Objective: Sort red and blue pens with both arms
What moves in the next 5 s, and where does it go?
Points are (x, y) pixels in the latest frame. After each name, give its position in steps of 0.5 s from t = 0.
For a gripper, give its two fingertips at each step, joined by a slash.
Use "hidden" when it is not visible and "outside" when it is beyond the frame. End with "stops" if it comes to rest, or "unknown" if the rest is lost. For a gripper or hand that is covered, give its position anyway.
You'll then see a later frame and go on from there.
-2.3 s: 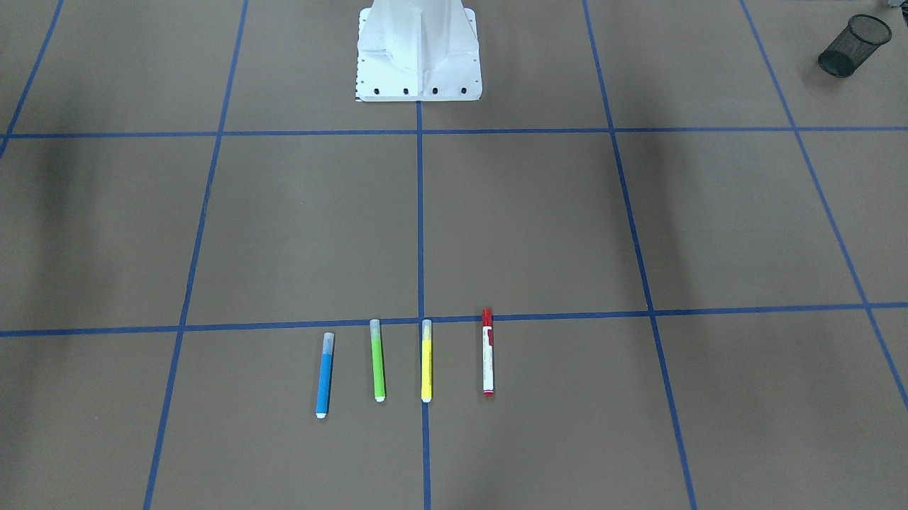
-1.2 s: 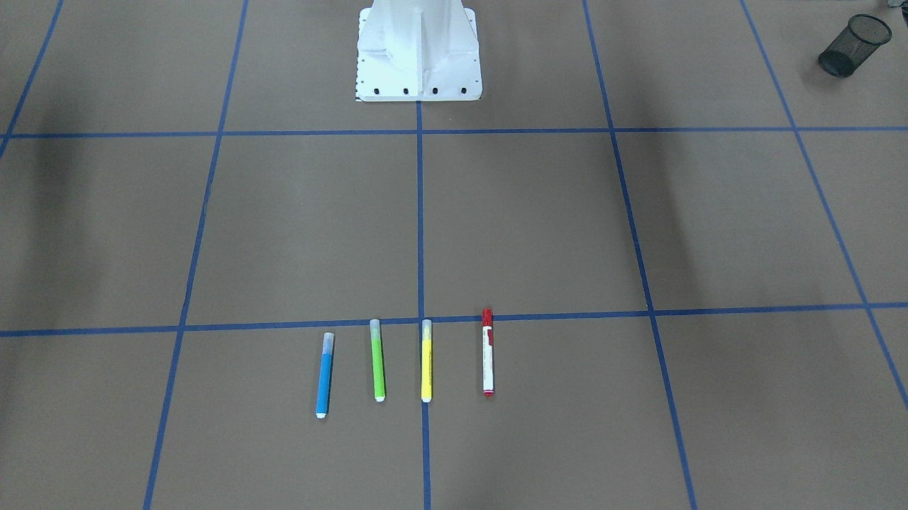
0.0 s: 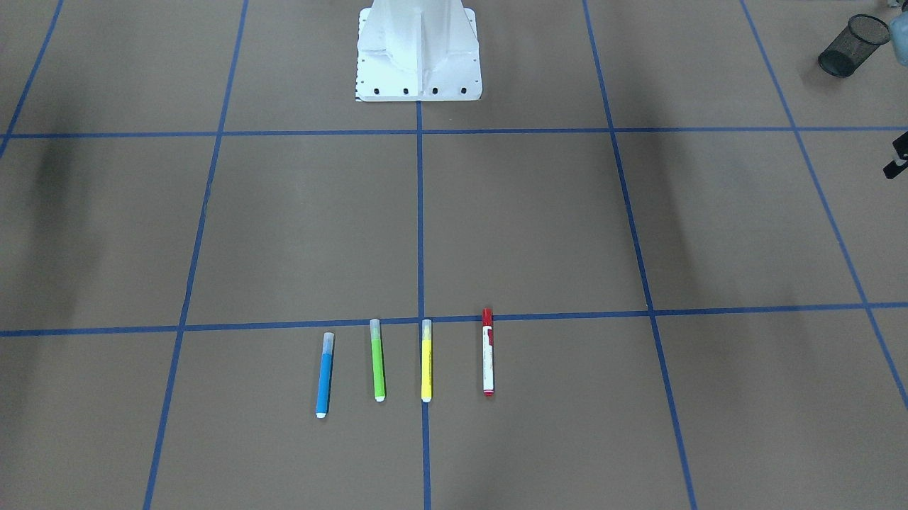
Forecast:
robot's left gripper: outside/(893, 173) (855, 223)/(804, 210) (735, 255)/(683, 243) (629, 302)/(576, 292) (550, 337)/(505, 329) (525, 362)/(487, 354) (513, 374)/(479, 366) (505, 371)/(478, 366) (499, 367)/(472, 362) (499, 367)/(475, 363) (492, 367)/(482, 365)
robot's right gripper: (0, 211)/outside (10, 209)/outside (17, 204)/outside (18, 206)/outside (24, 208)/outside (32, 208)/outside (36, 209)/outside stops

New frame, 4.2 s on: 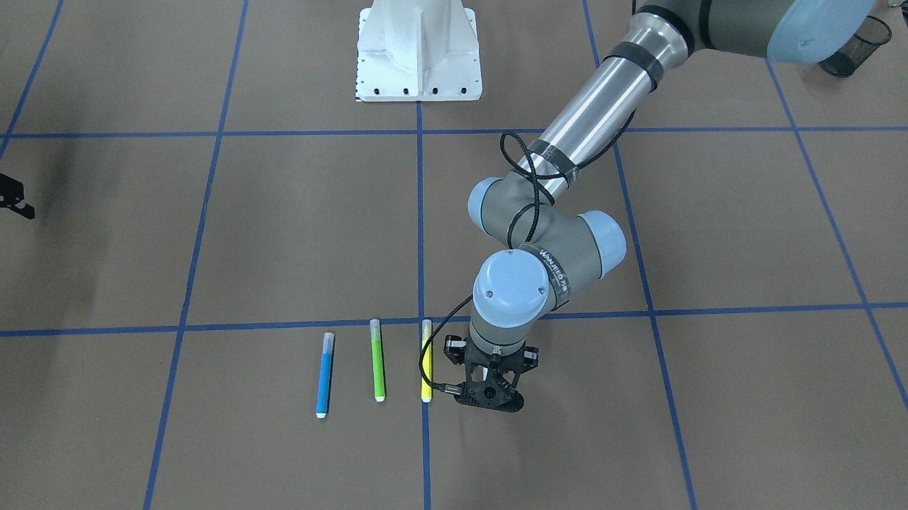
red and white pen: hidden hidden hidden (542, 338) (667, 299) (768, 256) (826, 206) (885, 156) hidden hidden hidden
robot's left gripper: (499, 366)/(473, 362) (498, 366)/(477, 363) (489, 370)/(479, 368) (534, 361)/(525, 360) (670, 323)/(661, 323) (789, 275)/(780, 275) (861, 226)/(853, 225) outside outside outside outside
robot's right gripper: (39, 210)/outside (39, 211)/outside (39, 211)/outside (39, 213)/outside (37, 220)/outside (37, 224)/outside (37, 228)/outside (37, 232)/outside (39, 235)/outside stops

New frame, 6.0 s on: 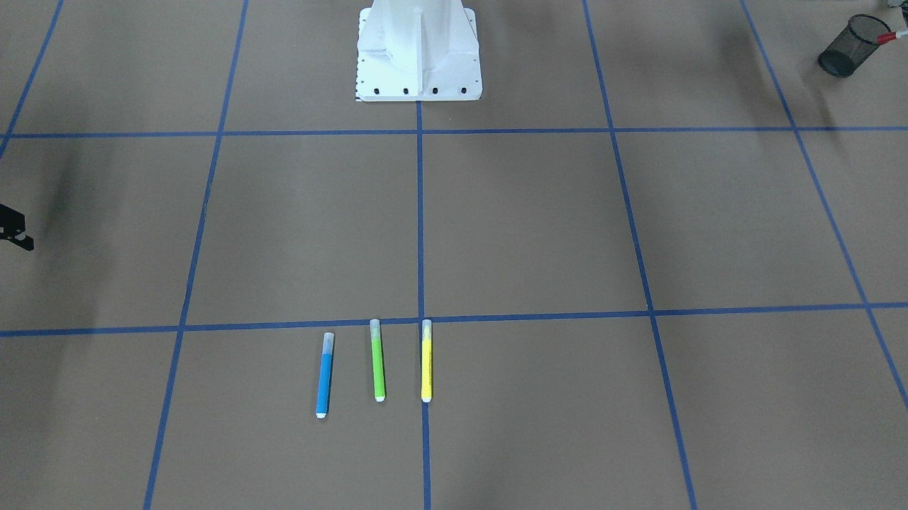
red and white pen: (905, 33) (903, 24) (901, 16) (900, 13) (899, 12) (900, 12) (902, 13) (888, 23) (869, 37) stops

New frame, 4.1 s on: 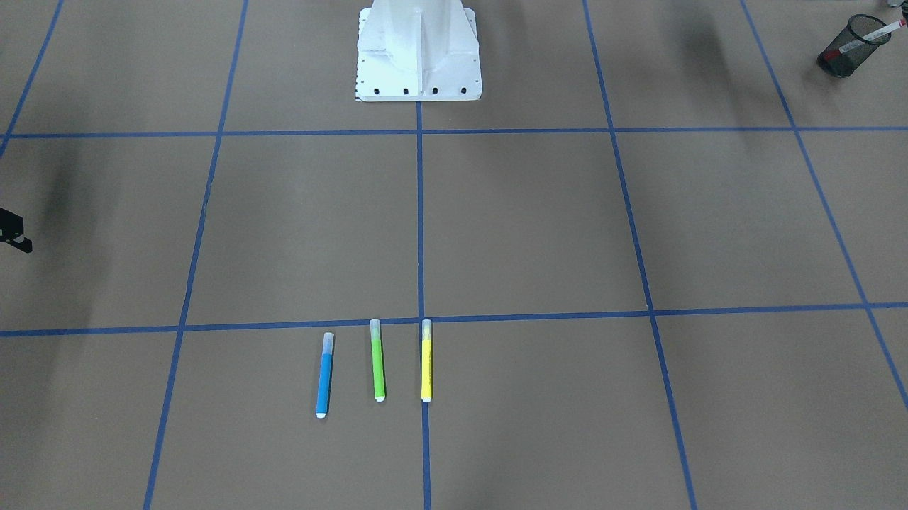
robot's left gripper: outside outside outside outside outside outside/(888, 221) outside/(872, 220) stops
robot's right gripper: (37, 244)/outside (37, 244)/outside (38, 244)/outside (40, 247)/outside (42, 254)/outside (106, 286)/(49, 299) (226, 330)/(170, 335) (315, 369)/(259, 369) (337, 383)/(287, 381) (339, 390)/(294, 387) (341, 388)/(305, 385)

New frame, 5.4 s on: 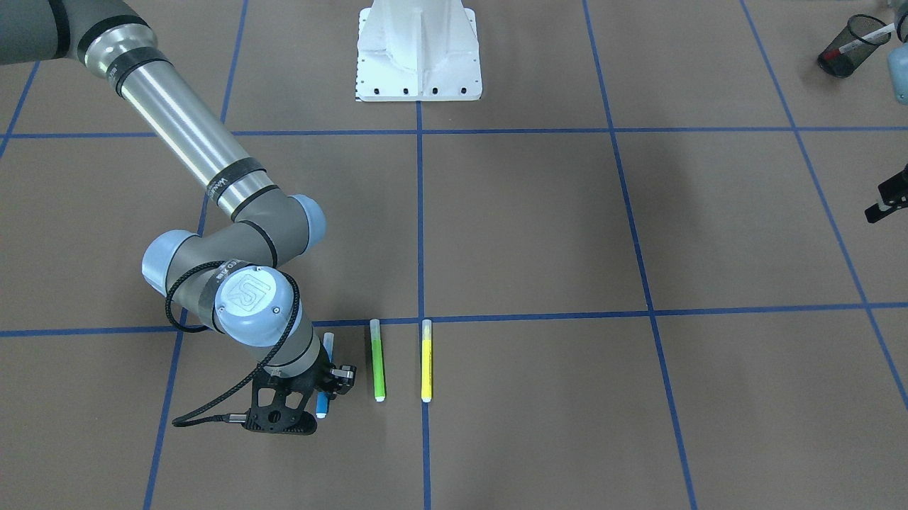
blue pen: (325, 375) (264, 365) (203, 355) hidden hidden hidden hidden hidden hidden hidden hidden
robot's right gripper: (335, 387)/(315, 386) (326, 393)/(316, 392) (229, 378)/(219, 377) (76, 323)/(65, 322) outside outside outside outside outside outside outside

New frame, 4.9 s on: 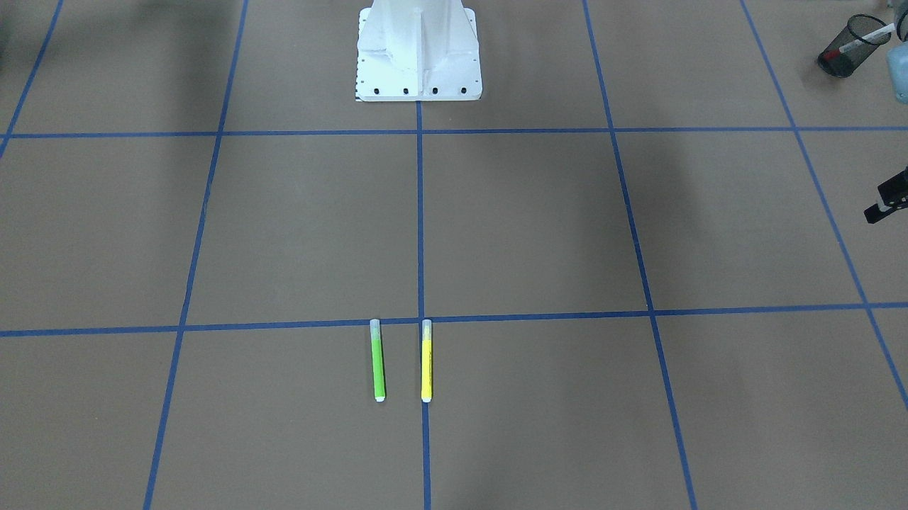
robot's left gripper: outside/(870, 218) outside/(870, 217) outside/(869, 216) outside/(868, 215) outside/(867, 214) outside/(866, 213) outside/(865, 213) outside/(865, 213) outside/(868, 213) outside/(885, 221) outside/(891, 224)

